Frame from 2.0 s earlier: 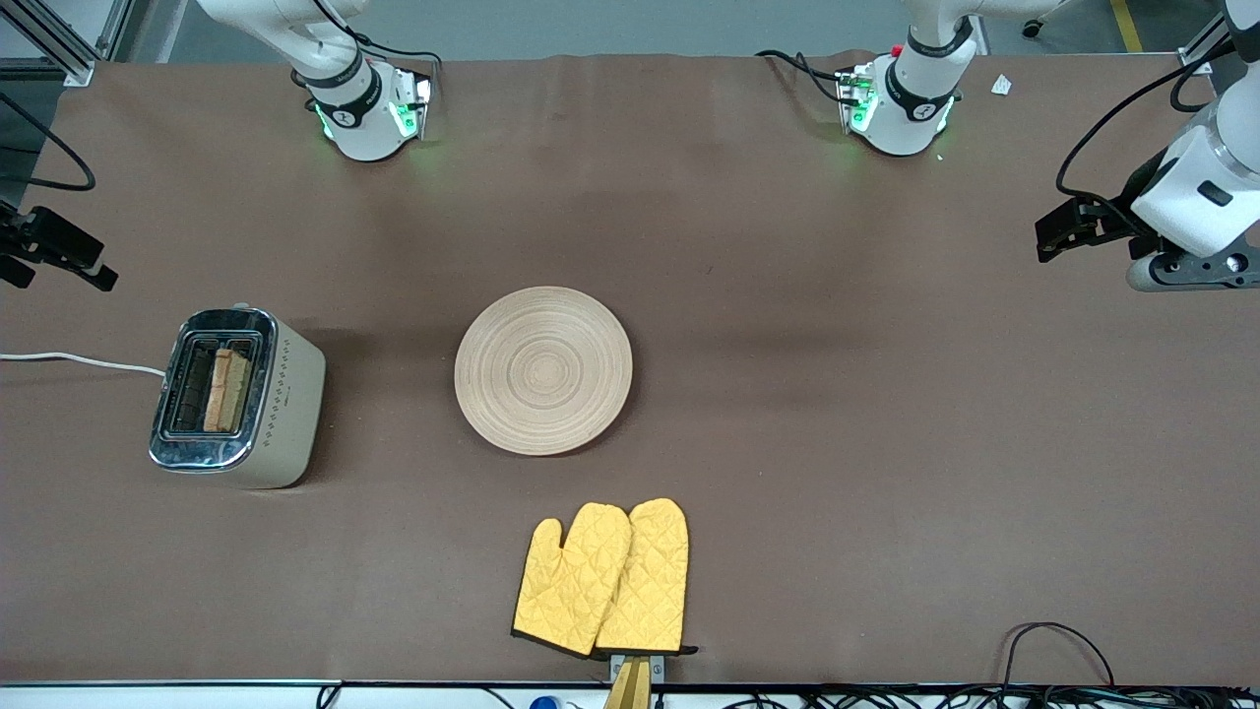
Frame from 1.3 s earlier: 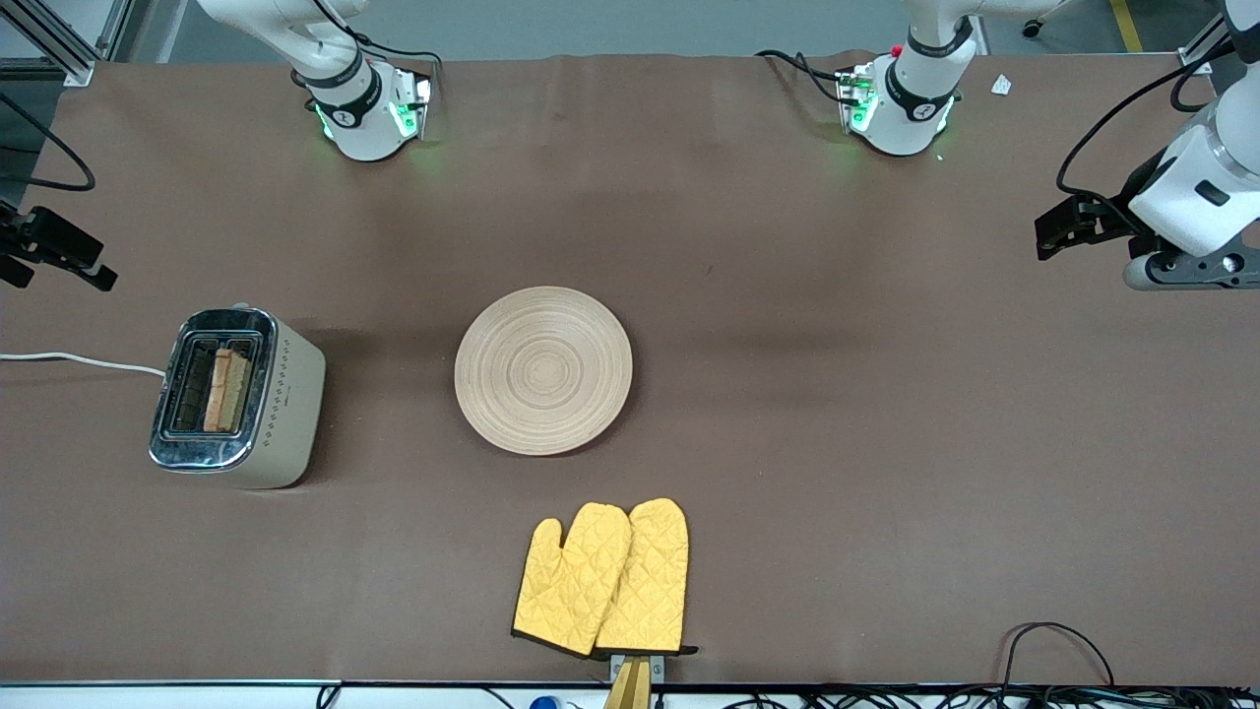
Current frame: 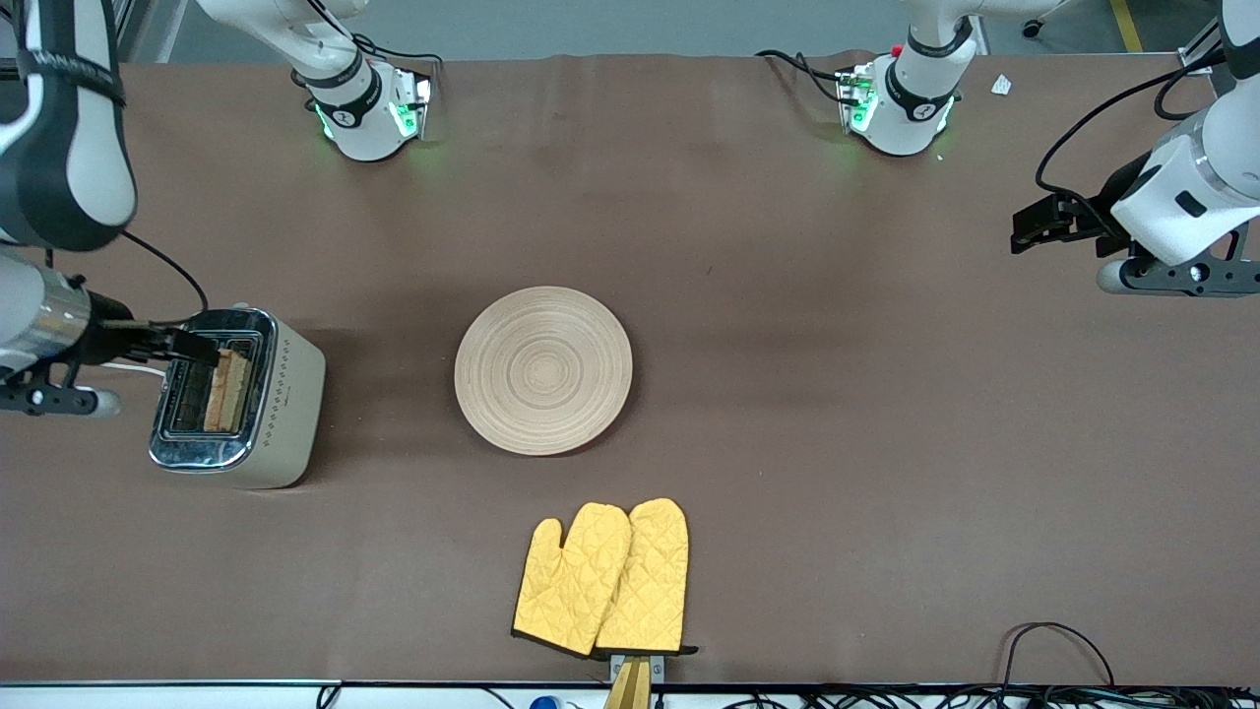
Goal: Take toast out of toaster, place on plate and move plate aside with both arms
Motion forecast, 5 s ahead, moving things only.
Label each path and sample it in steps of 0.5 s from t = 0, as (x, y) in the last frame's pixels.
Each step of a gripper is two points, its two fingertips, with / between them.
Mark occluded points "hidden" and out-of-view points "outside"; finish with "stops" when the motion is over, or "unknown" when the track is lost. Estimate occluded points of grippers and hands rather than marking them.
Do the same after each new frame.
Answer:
slice of toast: (226, 390) (226, 390) (229, 389) (283, 367) hidden hidden (533, 393) stops
robot's left gripper: (1016, 247)/(1095, 250) (1010, 246)/(1087, 250) (1007, 245)/(1084, 250) (1005, 245)/(1082, 250) (1003, 246)/(1079, 252) (928, 280)/(987, 288) (818, 349)/(859, 351) (708, 379)/(747, 379) (637, 378)/(673, 388) (620, 376)/(653, 389) (611, 374)/(641, 385)
robot's right gripper: (146, 353)/(211, 358) (198, 387)/(245, 392) (217, 390)/(225, 391) (193, 344)/(199, 345) (421, 355)/(427, 357) (509, 370)/(513, 371) (528, 373)/(556, 385) (451, 398)/(510, 417) (200, 406)/(273, 413) (27, 340)/(106, 343) outside/(78, 264)

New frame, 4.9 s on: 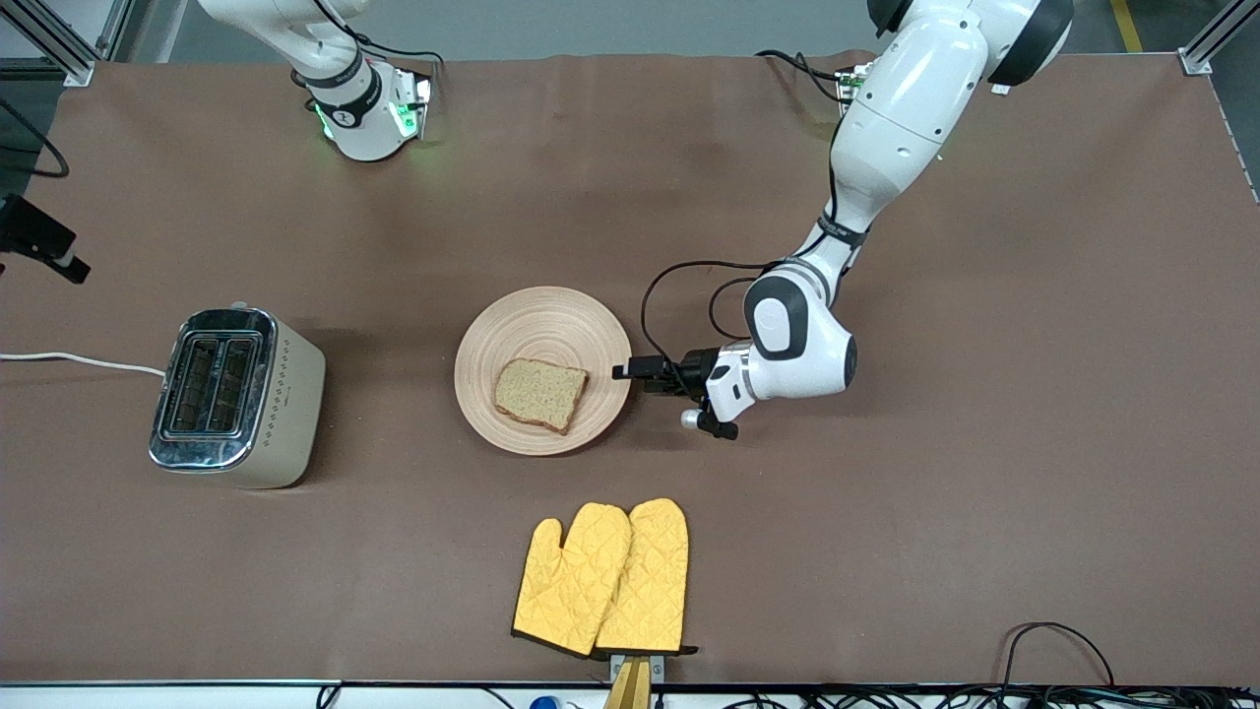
slice of toast: (539, 394) (539, 394) (539, 394) (538, 398) (552, 417) (562, 414) (641, 394) (751, 368) (845, 362) (902, 397) (905, 411)
round wooden plate: (543, 370) (543, 370) (543, 370) (542, 374) (555, 392) (566, 389) (647, 369) (759, 344) (854, 338) (910, 371) (911, 385)
robot's left gripper: (613, 374)/(642, 386) (602, 368)/(631, 378) (600, 374)/(614, 380) (604, 385)/(607, 386) (619, 403)/(622, 404) (634, 408)/(637, 409) (682, 378)/(684, 380) (817, 366)/(819, 368) (931, 362)/(932, 364) (978, 389)/(979, 391) (978, 402)/(978, 404)

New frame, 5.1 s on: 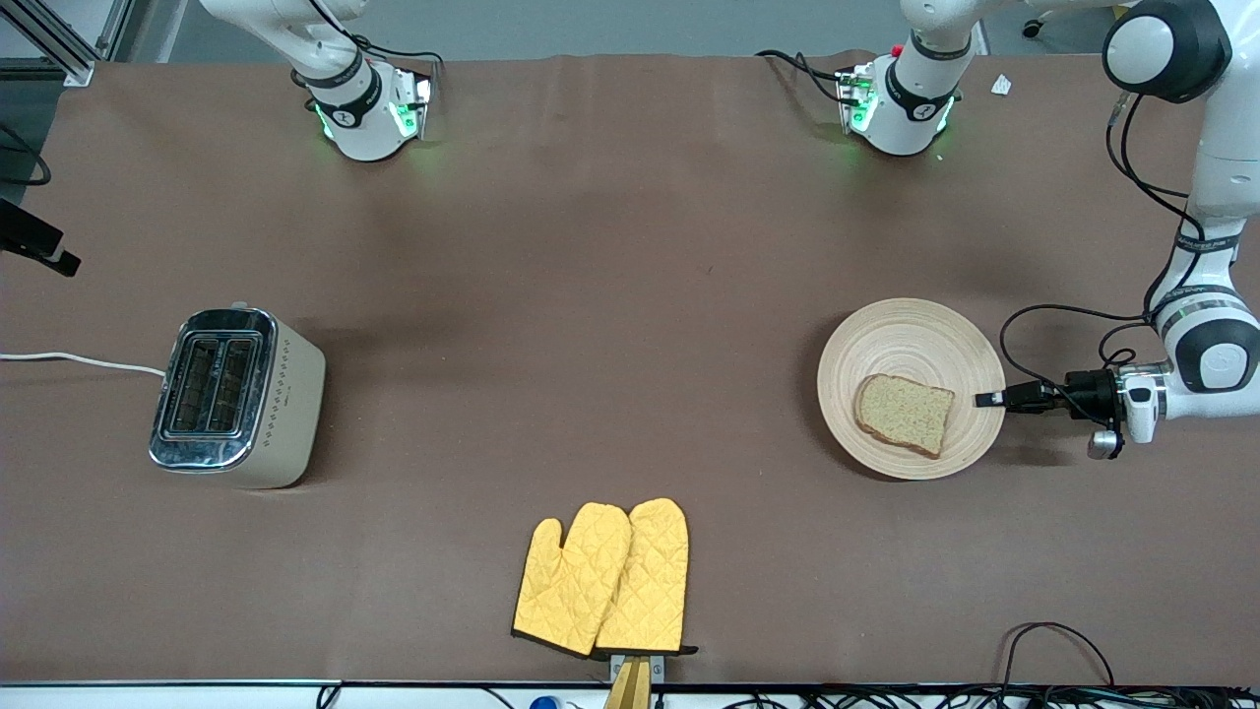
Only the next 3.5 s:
robot's left gripper: (978, 402)/(979, 403) (991, 406)/(991, 407) (1003, 404)/(1005, 415) (1029, 405)/(1043, 414) (1054, 420)/(1095, 427) (1060, 359)/(1128, 376) (961, 285)/(1040, 300) (988, 289)/(1071, 294)

